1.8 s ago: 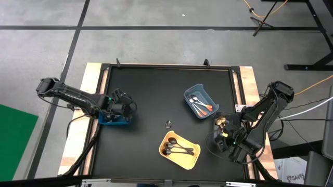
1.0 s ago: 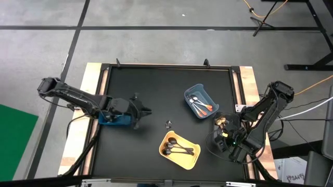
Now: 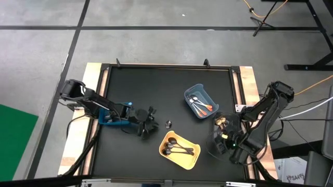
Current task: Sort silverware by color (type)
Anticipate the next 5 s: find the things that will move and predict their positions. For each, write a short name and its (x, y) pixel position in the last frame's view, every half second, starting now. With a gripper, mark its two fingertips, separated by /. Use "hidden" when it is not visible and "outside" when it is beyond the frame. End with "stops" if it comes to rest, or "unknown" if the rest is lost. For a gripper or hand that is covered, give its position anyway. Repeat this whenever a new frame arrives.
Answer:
right gripper: (216, 140)/(220, 132) (204, 135)/(206, 127) (184, 128)/(184, 121) (170, 129)/(169, 123) (164, 132)/(167, 129) (163, 135)/(169, 132) stops

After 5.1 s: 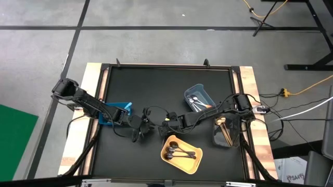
left gripper: (152, 130)/(154, 126) (153, 130)/(154, 125) (153, 127)/(154, 123) (151, 127)/(152, 123) (149, 129)/(150, 126) (148, 132)/(149, 128) (147, 134)/(148, 130) (147, 134)/(148, 130) (147, 134)/(148, 130) (145, 134)/(146, 130) (140, 131)/(141, 128)
right gripper: (161, 136)/(169, 134) (162, 134)/(169, 133) (161, 130)/(169, 130) (160, 129)/(168, 128) (158, 132)/(166, 131) (159, 134)/(168, 132) (159, 136)/(170, 133) (160, 135)/(170, 133) (162, 135)/(170, 133) (164, 133)/(168, 132) (164, 132)/(167, 131)

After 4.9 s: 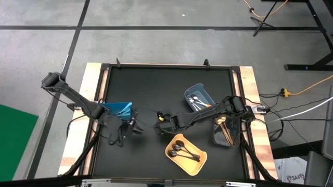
black spoon: hidden hidden (176, 139) hidden hidden hidden (183, 155) stops
left gripper: (142, 133)/(144, 130) (130, 122)/(131, 118) (115, 108)/(115, 105) (120, 100)/(120, 97) (125, 108)/(125, 105) (128, 106)/(128, 104) (132, 105)/(132, 102) stops
right gripper: (163, 132)/(166, 131) (164, 128)/(167, 127) (173, 140)/(176, 138) (181, 156)/(184, 155) (182, 157)/(184, 156) (182, 158)/(185, 156) (183, 158)/(186, 156) (183, 158)/(186, 156) (182, 159)/(188, 155) (180, 154)/(186, 150) (183, 124)/(185, 118)

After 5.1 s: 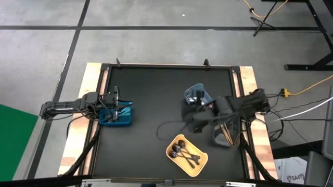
right gripper: (183, 118)/(185, 112) (201, 101)/(201, 95) (206, 99)/(207, 95) (209, 101)/(209, 97) (209, 102)/(210, 99) stops

